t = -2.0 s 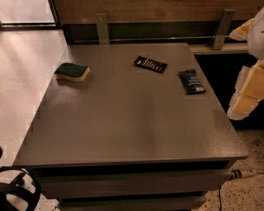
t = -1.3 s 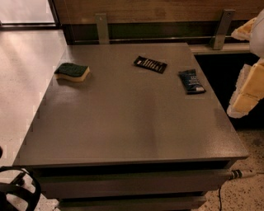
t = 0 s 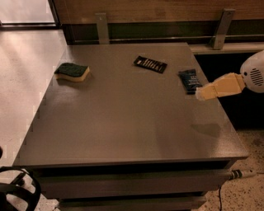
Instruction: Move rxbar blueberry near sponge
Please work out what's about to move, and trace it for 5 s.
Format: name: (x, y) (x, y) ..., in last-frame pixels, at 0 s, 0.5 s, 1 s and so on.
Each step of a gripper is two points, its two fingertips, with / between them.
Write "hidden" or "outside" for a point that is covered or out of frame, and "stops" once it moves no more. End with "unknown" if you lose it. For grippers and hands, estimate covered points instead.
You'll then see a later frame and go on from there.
robot gripper with yellow fingers: (198, 95)/(256, 74) (188, 82)/(245, 74) (181, 77)/(237, 75) (174, 79)/(228, 78) (169, 82)/(221, 79) (169, 84)/(219, 81) (171, 87)/(215, 82) (176, 87)/(209, 82) (179, 87)/(206, 82) stops

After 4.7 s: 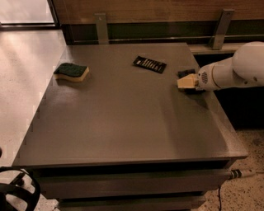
robot gripper with yellow fingers: (179, 86)/(206, 82) (179, 86)/(206, 82) (176, 86)/(208, 82) (171, 85)/(212, 81) (167, 85)/(216, 81) (169, 82)/(217, 77) (169, 83)/(217, 78) (168, 86)/(216, 80) (165, 88)/(214, 82) (167, 88)/(212, 82) (168, 88)/(209, 82)

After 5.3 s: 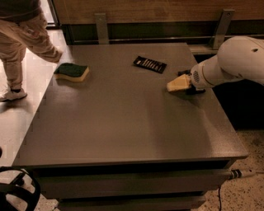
blue rxbar blueberry bar: (192, 82) (191, 82) (190, 82) (190, 76) (190, 71) (175, 74) (156, 80) (139, 80) (123, 80) (105, 81) (103, 82)
robot gripper with yellow fingers: (169, 89)/(208, 82) (173, 87)/(204, 81) (183, 85)/(197, 80) (182, 80)/(197, 75) (181, 75)/(196, 69) (168, 79)/(182, 71) (150, 85)/(161, 75) (134, 87)/(144, 76) (118, 87)/(127, 75) (101, 88)/(110, 77) (99, 88)/(108, 77)

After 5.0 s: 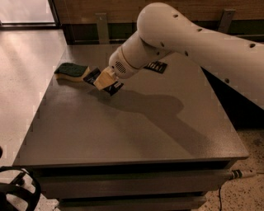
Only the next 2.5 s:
blue rxbar blueberry bar: (103, 82) (94, 84) (84, 86) (78, 87) (78, 88) (78, 91)
robot gripper with yellow fingers: (99, 88)/(108, 77) (90, 90)/(98, 79) (81, 93)/(88, 81) (75, 94)/(82, 83) (75, 94)/(81, 83) (73, 96)/(83, 82)

